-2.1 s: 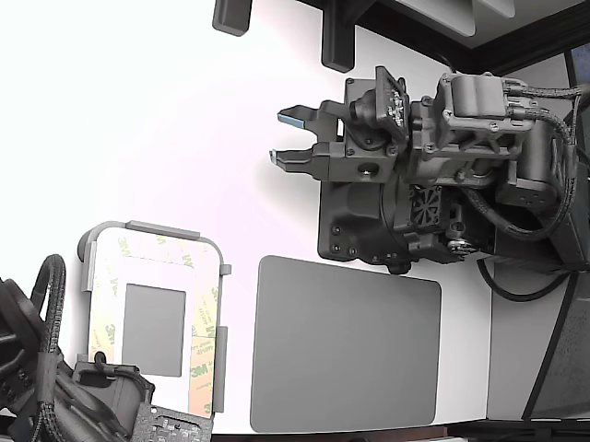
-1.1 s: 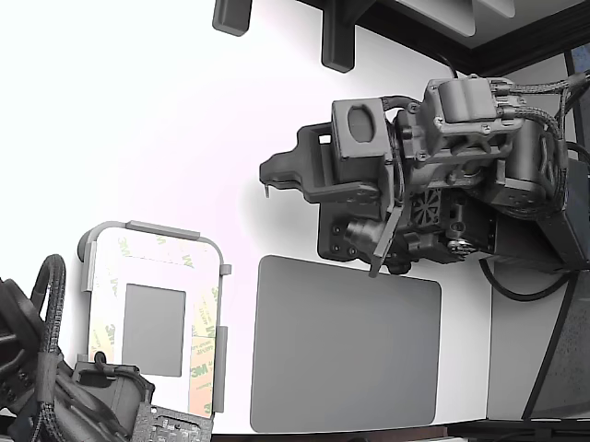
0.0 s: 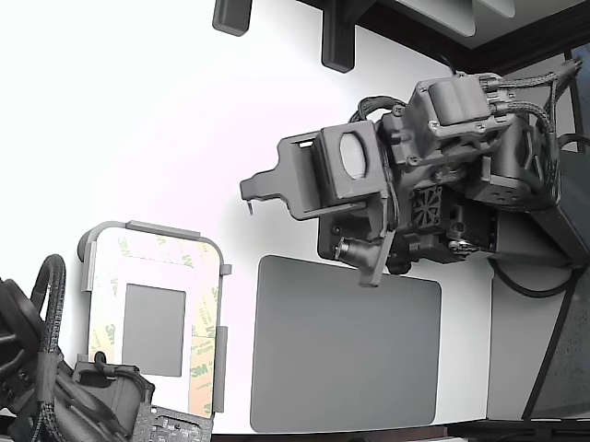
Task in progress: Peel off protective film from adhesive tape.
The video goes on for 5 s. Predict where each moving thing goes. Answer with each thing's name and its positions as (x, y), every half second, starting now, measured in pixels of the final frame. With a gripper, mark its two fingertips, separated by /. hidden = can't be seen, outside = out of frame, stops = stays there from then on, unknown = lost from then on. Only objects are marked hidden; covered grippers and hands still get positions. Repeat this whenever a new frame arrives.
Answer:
right gripper: (241, 190)/(246, 195) (229, 212)/(235, 216) (206, 236)/(213, 240) (196, 260)/(203, 262) (172, 305)/(179, 303) (169, 338)/(175, 334) (168, 369)/(175, 364) (168, 384)/(173, 380) (167, 389)/(172, 384) stops

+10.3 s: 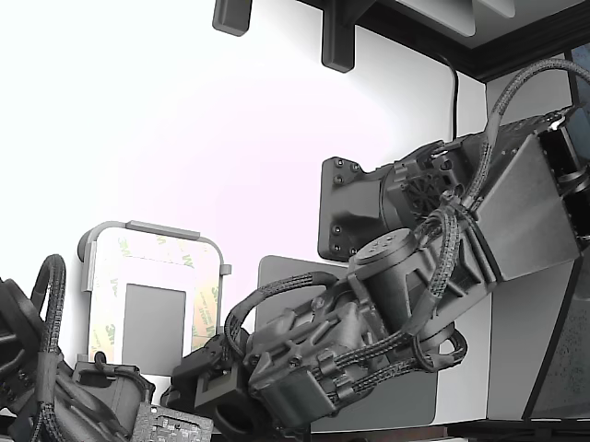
right gripper: (161, 402)/(167, 398) (162, 401)/(168, 397) (165, 400)/(170, 395) (167, 402)/(172, 397) (169, 403)/(174, 399) (170, 404)/(175, 399) (171, 404)/(175, 400) (171, 405)/(176, 400) (172, 405)/(177, 401) (175, 404)/(179, 399) (176, 402)/(180, 397)

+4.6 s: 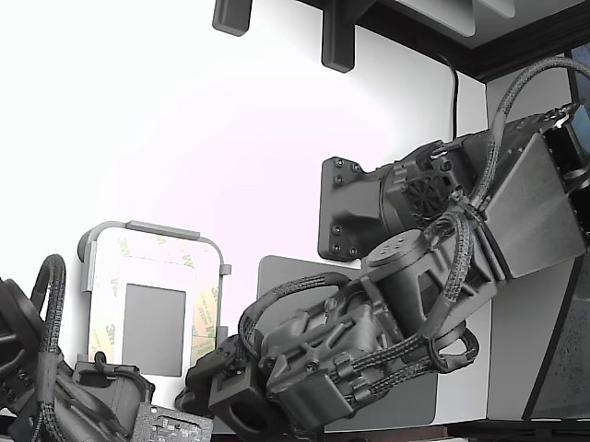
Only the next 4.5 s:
right gripper: (176, 403)/(180, 399) (176, 401)/(180, 397) (176, 399)/(180, 394) (173, 396)/(178, 392) (171, 394)/(176, 390) (171, 390)/(176, 386) (171, 389)/(177, 385) (172, 378)/(176, 360) (222, 314)/(230, 297) (250, 157)/(252, 194)

